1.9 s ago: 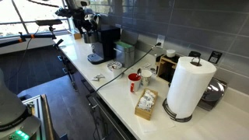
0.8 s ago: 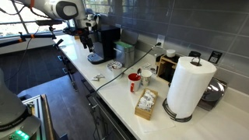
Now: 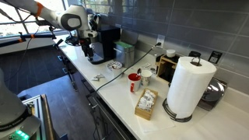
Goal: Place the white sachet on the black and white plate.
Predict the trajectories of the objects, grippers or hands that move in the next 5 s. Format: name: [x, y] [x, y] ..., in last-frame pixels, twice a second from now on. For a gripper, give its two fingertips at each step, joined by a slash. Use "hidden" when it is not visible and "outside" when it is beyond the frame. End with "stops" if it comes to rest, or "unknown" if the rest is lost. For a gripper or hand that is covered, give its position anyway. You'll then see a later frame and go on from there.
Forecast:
gripper: [92, 61]/[87, 57] [94, 74]/[90, 68] [93, 79]/[92, 72] [92, 80]/[95, 73] [90, 80]/[97, 74] [92, 80]/[99, 75] [92, 84]/[100, 80] [92, 84]/[99, 80] [90, 81]/[96, 75] [91, 81]/[94, 73] [90, 78]/[93, 69]

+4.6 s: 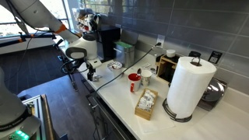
gripper: [91, 80]/[94, 72] [88, 80]/[90, 71] [85, 87]/[86, 77] [90, 83]/[91, 73] [94, 82]/[95, 73] [95, 81]/[96, 75] [96, 78]/[96, 77] [95, 77]/[95, 76] [95, 72]/[95, 71] [96, 64]/[96, 63] [102, 54]/[102, 54]

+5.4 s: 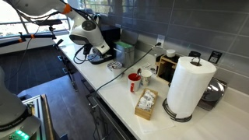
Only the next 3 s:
white sachet: [103, 57] [106, 59] [110, 62] [112, 63] [112, 65] stops
gripper: [105, 56]/[105, 56] [108, 58]/[108, 58] [112, 60]/[112, 60] [115, 61]/[115, 60] [113, 62]/[113, 61] [113, 65]/[114, 59] [106, 68]/[107, 60]

